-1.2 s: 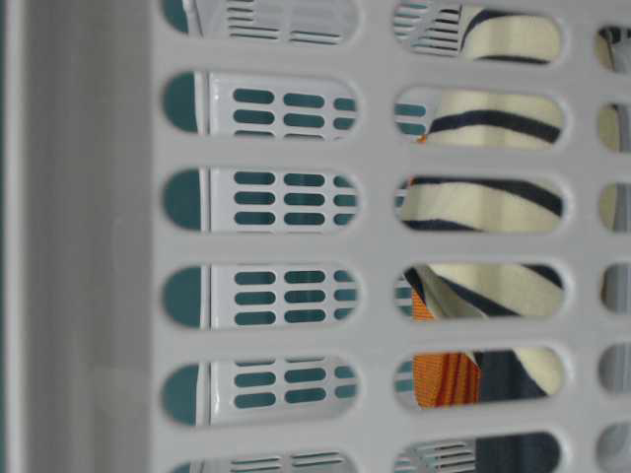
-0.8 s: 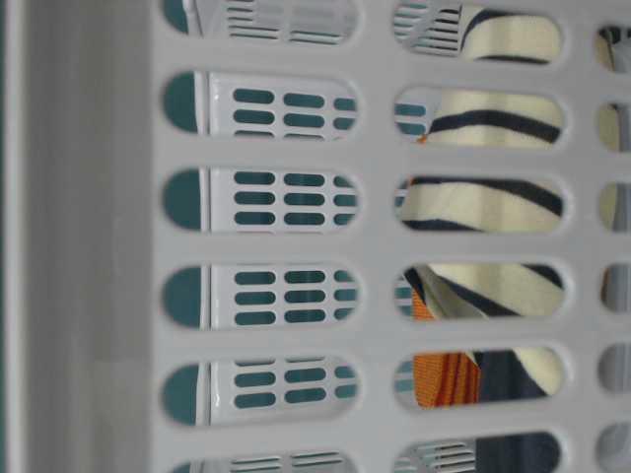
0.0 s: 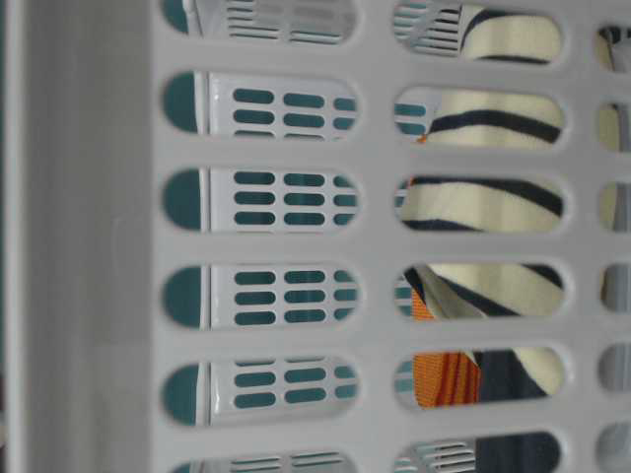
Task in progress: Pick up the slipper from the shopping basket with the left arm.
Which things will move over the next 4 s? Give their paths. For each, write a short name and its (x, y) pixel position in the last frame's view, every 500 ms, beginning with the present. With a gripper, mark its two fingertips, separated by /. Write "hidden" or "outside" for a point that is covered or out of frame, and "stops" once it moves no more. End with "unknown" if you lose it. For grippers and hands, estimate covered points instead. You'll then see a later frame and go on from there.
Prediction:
cream and navy striped slipper: (515, 241) (515, 241) (519, 242) (532, 242) (345, 192) (155, 140) (2, 99) hidden hidden
black two-finger gripper: outside (254, 228)/(264, 248) (498, 206)/(485, 246) (565, 205)/(537, 244) outside outside outside outside outside

